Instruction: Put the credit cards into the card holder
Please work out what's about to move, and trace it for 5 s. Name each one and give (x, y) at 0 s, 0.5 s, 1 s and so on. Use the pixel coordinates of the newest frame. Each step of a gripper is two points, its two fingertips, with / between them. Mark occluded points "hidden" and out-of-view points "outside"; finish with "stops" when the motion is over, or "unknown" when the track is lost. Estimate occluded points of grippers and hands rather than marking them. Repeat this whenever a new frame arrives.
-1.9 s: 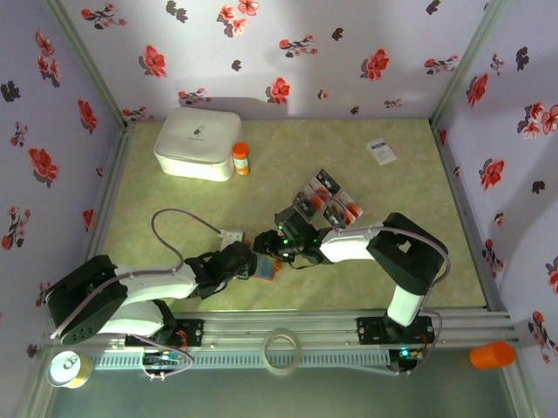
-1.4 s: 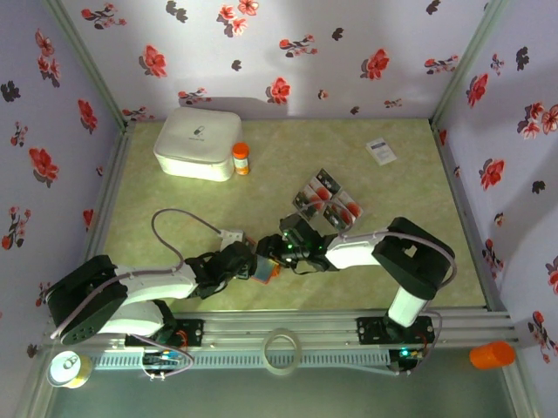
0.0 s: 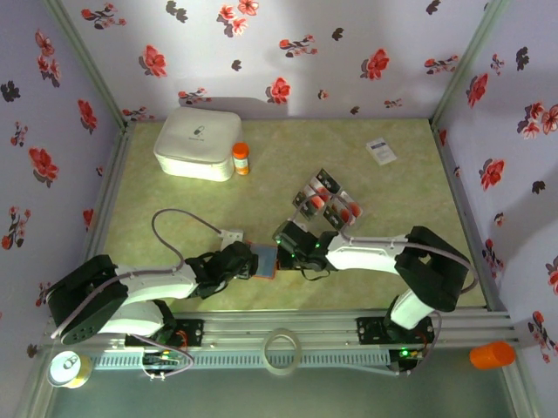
robot's left gripper: (235, 257)/(253, 258) (235, 256)/(254, 257) (236, 256)/(254, 257) (236, 255)/(254, 257) (236, 255)/(255, 257) (228, 256)/(256, 258) (201, 252)/(230, 245) (181, 253)/(209, 239) (185, 255)/(213, 242) (197, 254)/(225, 244) (200, 259)/(227, 248)
robot's right gripper: (285, 259)/(285, 259) (281, 245)/(290, 245) (272, 245)/(281, 249) (264, 248)/(271, 252) (260, 249)/(268, 253) (256, 247)/(263, 252) (241, 242)/(250, 247) (229, 252)/(238, 257) (232, 253)/(238, 257) (237, 257)/(239, 258) (241, 256)/(243, 256)

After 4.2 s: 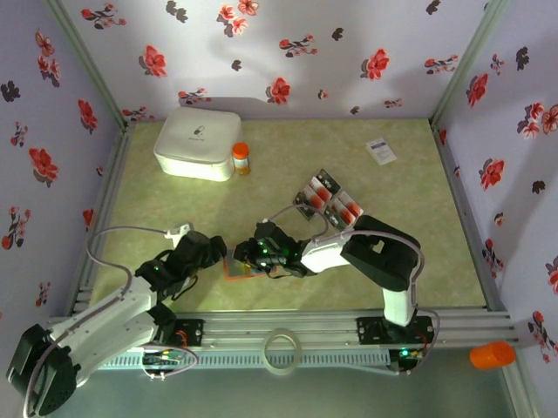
orange card holder: (249, 260) (250, 260) (251, 260) (251, 260) (256, 260) (262, 259) stops
robot's left gripper: (189, 255)/(217, 243) (198, 256)/(227, 245) (200, 259)/(227, 248) (200, 258)/(228, 248) (202, 257)/(230, 250) (211, 251)/(239, 244) (224, 247)/(252, 243) (219, 255)/(249, 252) stops
robot's right gripper: (235, 255)/(240, 258) (237, 257)/(239, 258) (251, 249)/(257, 250) (272, 250)/(285, 248) (290, 247)/(291, 247) (296, 248)/(297, 248) (296, 248)/(297, 248) (298, 251)/(299, 251) (304, 224)/(316, 225) (325, 214)/(336, 212) (332, 213)/(339, 210)

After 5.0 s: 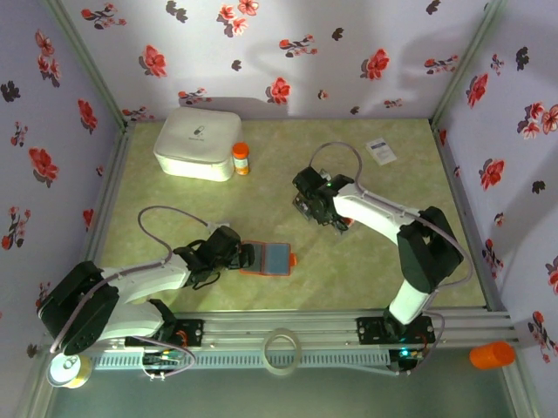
black credit card: (335, 214) (333, 217) (321, 215) (311, 215) (282, 238) (272, 247) (269, 249) stops
robot's right gripper: (332, 213)/(340, 210) (334, 216)/(340, 213) (333, 215)/(333, 215) (317, 208)/(318, 208) (283, 236)/(284, 236) (277, 245)/(278, 245) (274, 246)/(275, 247) stops

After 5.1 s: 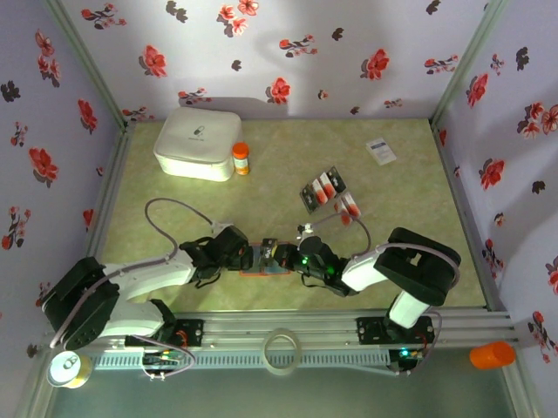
black credit card: (269, 253) (269, 255) (268, 257) (268, 259) (261, 259) (260, 259) (258, 258) (252, 258) (252, 258) (249, 258) (247, 258)
robot's left gripper: (216, 254)/(246, 254) (214, 257)/(244, 257) (214, 257)/(244, 257) (214, 257)/(244, 257) (214, 257)/(244, 257) (214, 257)/(244, 257) (214, 257)/(244, 257) (206, 255)/(237, 253) (202, 262)/(232, 259) stops
robot's right gripper: (274, 251)/(275, 251) (273, 253)/(274, 253) (275, 256)/(275, 256) (273, 258)/(273, 258) (265, 255)/(270, 257) (267, 247)/(271, 247) (264, 255)/(265, 255) (259, 254)/(260, 254) (258, 253)/(259, 253) (256, 261)/(256, 261) (255, 258)/(255, 258)

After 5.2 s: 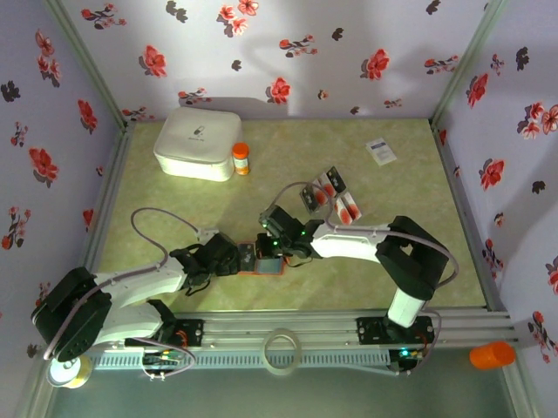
robot's left gripper: (202, 261)/(232, 259) (201, 261)/(232, 259) (201, 261)/(232, 259) (198, 258)/(228, 254) (198, 259)/(228, 254) (206, 249)/(237, 245) (223, 250)/(254, 250) (227, 250)/(257, 250) (229, 250)/(259, 250) (225, 257)/(255, 257) (226, 255)/(256, 256)
robot's right gripper: (259, 250)/(259, 250) (259, 250)/(259, 250) (253, 250)/(254, 250) (252, 246)/(253, 246) (252, 254)/(253, 254) (272, 238)/(273, 238) (279, 238)/(280, 238) (277, 242)/(278, 242) (270, 246)/(270, 246) (269, 245)/(269, 245) (271, 241)/(272, 241)

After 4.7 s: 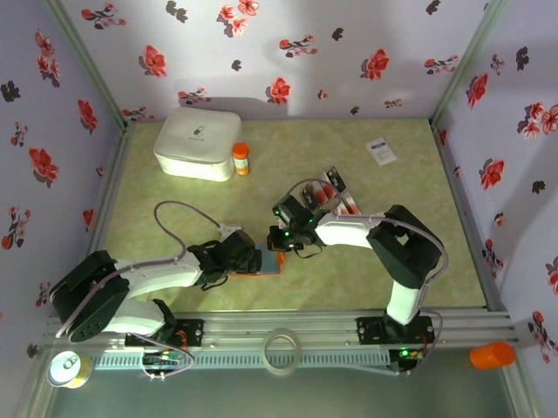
orange card holder: (255, 259) (254, 260) (253, 261) (251, 262) (250, 262) (250, 262) (249, 263) (249, 263) stops
robot's left gripper: (225, 257)/(255, 257) (227, 255)/(257, 255) (227, 255)/(257, 255) (227, 256)/(254, 257) (227, 256)/(248, 257) (227, 256)/(248, 257) (227, 256)/(250, 256) (211, 252)/(242, 250) (186, 256)/(217, 249) (186, 253)/(216, 244) (188, 251)/(217, 242)
robot's right gripper: (270, 246)/(271, 246) (272, 241)/(273, 241) (267, 246)/(268, 246) (265, 247)/(266, 247) (265, 246)/(270, 247) (263, 246)/(268, 247) (258, 247)/(263, 248) (246, 242)/(255, 244) (224, 241)/(235, 243) (220, 253)/(231, 254) (224, 253)/(234, 255)

